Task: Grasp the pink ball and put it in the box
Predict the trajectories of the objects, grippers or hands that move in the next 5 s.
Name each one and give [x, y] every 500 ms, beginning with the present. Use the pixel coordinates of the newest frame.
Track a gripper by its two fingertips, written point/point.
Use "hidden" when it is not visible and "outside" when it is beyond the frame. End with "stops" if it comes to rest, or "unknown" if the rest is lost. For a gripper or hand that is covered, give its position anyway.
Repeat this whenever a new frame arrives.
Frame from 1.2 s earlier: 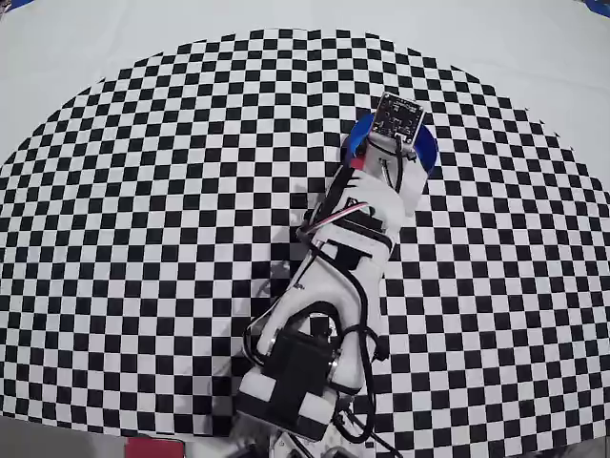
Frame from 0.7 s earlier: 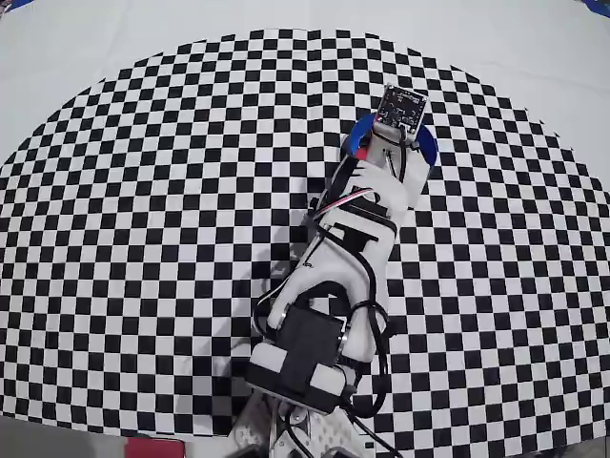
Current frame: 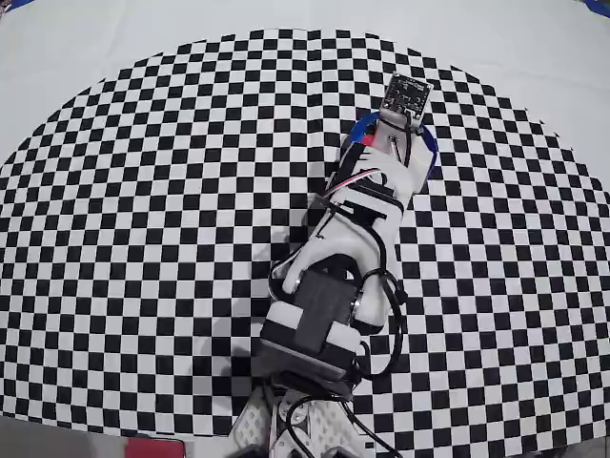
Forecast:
gripper: [425, 102]/[409, 98] [427, 97]/[411, 92] [427, 98]/[411, 93] [427, 98]/[411, 93] [426, 97]/[392, 86] [422, 77]/[385, 58] [376, 61]/[376, 60] [305, 112]/[305, 112] [279, 151]/[279, 151] [279, 178]/[279, 177] [293, 197]/[293, 197]

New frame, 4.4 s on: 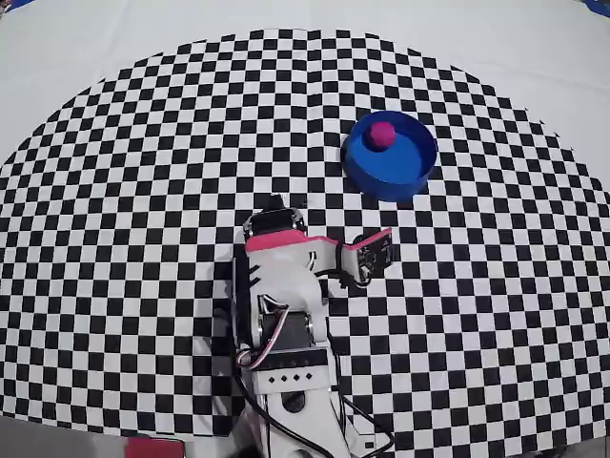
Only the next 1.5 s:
gripper: [279, 174]/[278, 174] [290, 195]/[290, 195] [295, 217]/[295, 217] [293, 216]/[293, 216]

